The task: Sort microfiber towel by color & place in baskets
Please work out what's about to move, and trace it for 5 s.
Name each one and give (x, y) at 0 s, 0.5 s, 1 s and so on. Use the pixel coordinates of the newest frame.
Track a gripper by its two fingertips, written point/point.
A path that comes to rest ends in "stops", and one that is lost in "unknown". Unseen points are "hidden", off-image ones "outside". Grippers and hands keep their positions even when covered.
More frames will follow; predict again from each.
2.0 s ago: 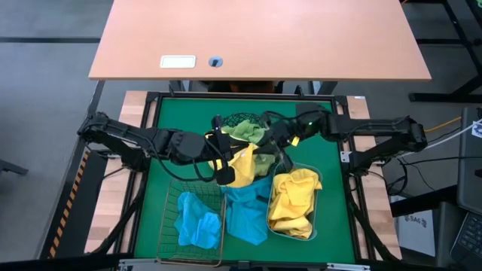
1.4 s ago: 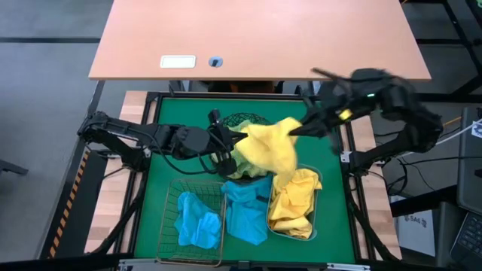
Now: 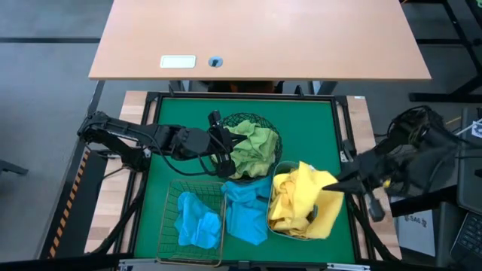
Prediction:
yellow microfiber towel: (315, 197) (305, 193) (294, 175) (291, 186) (293, 194) (294, 195) (296, 194) (296, 196) (297, 198) stops
robot's left gripper: (247, 137)/(247, 137) (247, 137)/(247, 137) (247, 137)/(247, 137) (247, 137)/(247, 137) (247, 143)/(247, 143) (228, 157)/(228, 157) (205, 166)/(205, 166) stops
robot's right gripper: (323, 189)/(323, 189) (301, 184)/(301, 184) (295, 151)/(295, 151) (288, 173)/(288, 173) (290, 191)/(290, 191) (295, 191)/(295, 191) (297, 195)/(297, 194) (295, 197)/(295, 196) (299, 207)/(299, 200) (307, 206)/(307, 196) (302, 209)/(301, 199)

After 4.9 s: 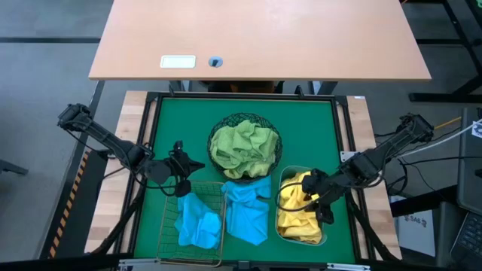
robot's left gripper: (205, 166)/(205, 166) (206, 166)/(206, 166) (206, 166)/(206, 166) (206, 166)/(206, 166) (206, 166)/(206, 166) (207, 166)/(207, 166) (206, 166)/(206, 166) (206, 166)/(207, 166) (207, 167)/(207, 167) (215, 172)/(215, 177) (228, 187)/(226, 197)
robot's right gripper: (305, 211)/(305, 201) (283, 208)/(280, 196) (273, 219)/(270, 207) (262, 209)/(261, 198) (249, 220)/(248, 209) (251, 216)/(251, 206) (254, 214)/(254, 210) (252, 218)/(252, 218) (243, 213)/(243, 213) (242, 205)/(242, 205) (237, 189)/(237, 189)

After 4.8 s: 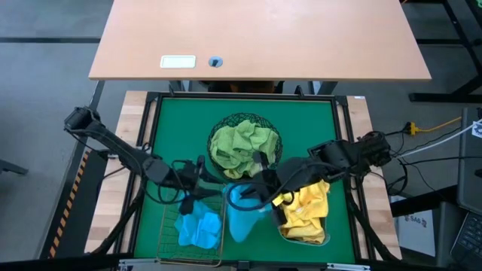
blue microfiber towel: (244, 209) (244, 205) (244, 201) (244, 198) (243, 194) (243, 189) (243, 193) (227, 209) (207, 220) (200, 219) (197, 218)
robot's left gripper: (224, 183)/(222, 192) (233, 191)/(230, 201) (247, 196)/(245, 206) (248, 198)/(247, 203) (249, 193)/(247, 205) (251, 185)/(250, 198) (247, 196)/(246, 196) (220, 212)/(220, 212) (189, 220)/(189, 220) (187, 220)/(187, 220) (194, 216)/(194, 216)
robot's right gripper: (240, 197)/(240, 197) (234, 179)/(234, 179) (232, 179)/(232, 179) (231, 180)/(231, 180) (231, 176)/(231, 176) (230, 172)/(230, 171) (230, 174)/(230, 172) (238, 186)/(236, 177) (257, 188)/(255, 179) (253, 194)/(251, 185) (252, 199)/(250, 190)

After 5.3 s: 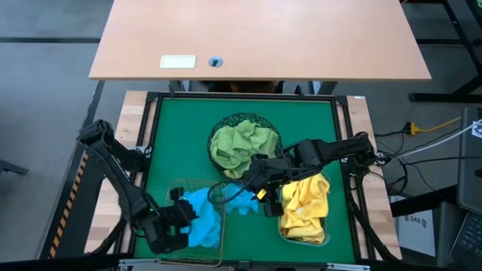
robot's left gripper: (199, 217)/(199, 217) (204, 212)/(204, 214) (204, 209)/(206, 216) (204, 214)/(205, 221) (205, 216)/(206, 223) (191, 232)/(192, 239) (188, 235)/(188, 242) (179, 232)/(181, 238) (164, 224)/(170, 226) stops
robot's right gripper: (252, 199)/(251, 190) (252, 199)/(251, 190) (252, 199)/(251, 190) (264, 216)/(261, 207) (271, 230)/(267, 222) (255, 220)/(252, 213) (250, 211)/(247, 204) (248, 205)/(246, 197) stops

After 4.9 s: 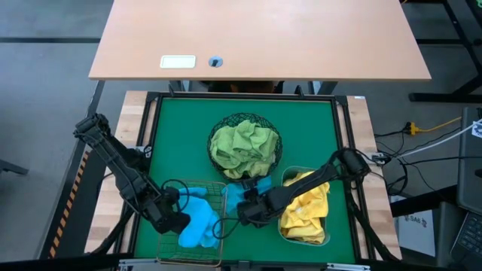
blue microfiber towel: (247, 196) (246, 197) (246, 198) (238, 205) (229, 212) (219, 219) (209, 208) (204, 211) (199, 215) (195, 220) (196, 221)
robot's left gripper: (167, 225)/(173, 228) (169, 225)/(175, 228) (178, 218)/(182, 223) (179, 217)/(183, 222) (190, 205)/(192, 211) (199, 192)/(201, 198) (195, 194)/(197, 201) (181, 186)/(181, 194) (178, 162)/(179, 170) (187, 163)/(189, 170) (193, 172)/(190, 180)
robot's right gripper: (247, 203)/(246, 196) (247, 200)/(247, 199) (244, 208)/(244, 207) (240, 204)/(240, 204) (236, 201)/(236, 201) (224, 202)/(224, 202) (209, 191)/(209, 191) (190, 201)/(190, 201) (185, 218)/(185, 218) (194, 235)/(194, 235) (192, 231)/(192, 231)

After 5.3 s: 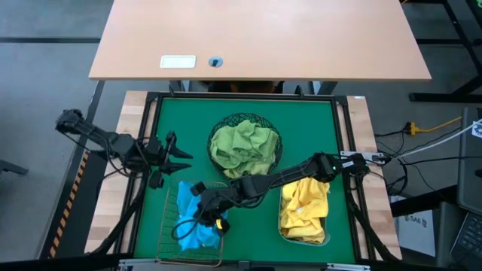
robot's left gripper: (193, 160)/(191, 167) (191, 154)/(189, 160) (192, 156)/(190, 162) (188, 159)/(185, 165) (188, 159)/(185, 165) (186, 165)/(183, 171) (189, 160)/(186, 166) (193, 152)/(192, 158) (194, 149)/(193, 155) (194, 148)/(194, 153) (194, 145)/(194, 150)
robot's right gripper: (193, 218)/(193, 218) (193, 219)/(192, 218) (194, 219)/(189, 210) (195, 219)/(189, 206) (194, 222)/(188, 206) (194, 214)/(189, 196) (231, 199)/(225, 178) (293, 201)/(283, 179) (308, 201)/(299, 181) (318, 192)/(310, 174) (317, 186)/(309, 170)

